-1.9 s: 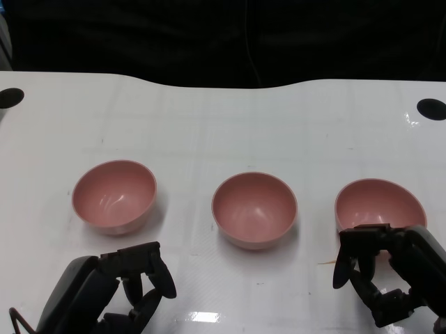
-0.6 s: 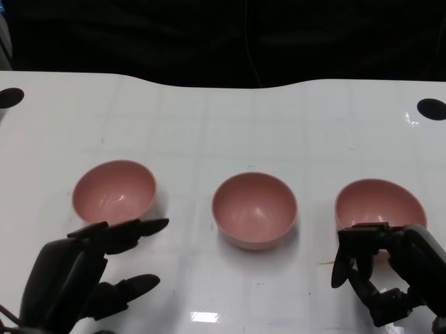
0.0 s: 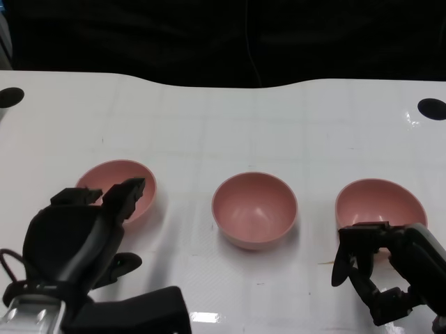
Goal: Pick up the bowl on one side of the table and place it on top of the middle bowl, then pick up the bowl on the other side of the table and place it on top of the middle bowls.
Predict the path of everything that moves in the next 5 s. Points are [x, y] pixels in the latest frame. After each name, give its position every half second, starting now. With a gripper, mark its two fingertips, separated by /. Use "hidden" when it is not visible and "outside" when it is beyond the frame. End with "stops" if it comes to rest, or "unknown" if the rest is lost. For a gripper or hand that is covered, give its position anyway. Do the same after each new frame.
pink bowl: [115, 197] [115, 197] [115, 197] [128, 179] [146, 163] [186, 159] [225, 154] [240, 165] [248, 181] [252, 192] [251, 196]
left gripper: [141, 260]/[142, 186] [141, 248]/[135, 202] [130, 235]/[128, 214] [145, 221]/[142, 200] [164, 209]/[160, 187] [198, 205]/[196, 182] [232, 202]/[232, 177] [244, 211]/[245, 185] [251, 224]/[252, 196] [254, 233]/[256, 204] [258, 244]/[273, 183]
right gripper: [349, 269]/[334, 285] [349, 271]/[333, 287] [348, 271]/[332, 287] [347, 271]/[332, 288] [347, 271]/[331, 289] [346, 272]/[330, 289] [344, 272]/[328, 289] stops

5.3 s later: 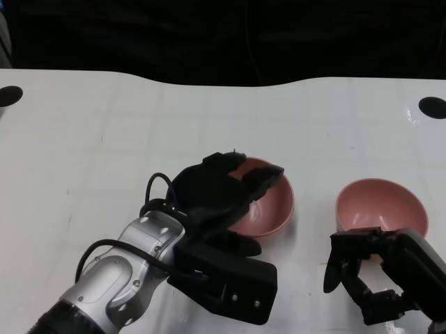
pink bowl: [380, 219] [380, 219] [380, 219] [380, 219] [380, 219] [380, 219] [380, 219] [381, 218] [377, 208] [355, 186] [315, 162]
left gripper: [260, 250]/[283, 170] [238, 250]/[258, 167] [215, 250]/[233, 164] [185, 262]/[203, 225] [155, 274]/[173, 285] [149, 279]/[167, 298] [150, 277]/[168, 296] [152, 277]/[170, 295] [153, 278]/[171, 297] stops
right gripper: [341, 271]/[326, 292] [341, 272]/[326, 292] [341, 273]/[325, 292] [346, 261]/[326, 255] [351, 249]/[327, 219] [370, 271]/[346, 203] [374, 277]/[353, 217] [371, 271]/[357, 231] [365, 255]/[358, 230] [345, 236]/[339, 213] [311, 215]/[306, 194]

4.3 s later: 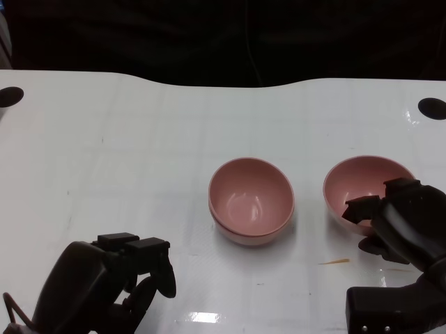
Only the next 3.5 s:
pink bowl: [371, 196] [331, 172] [291, 147] [268, 166] [254, 189] [252, 195] stops
right gripper: [359, 245]/[352, 221] [324, 223]/[319, 202] [290, 202]/[286, 182] [270, 220]/[266, 199] [263, 229]/[243, 204] [265, 228]/[232, 180] [290, 237]/[259, 168] [310, 260]/[284, 197]

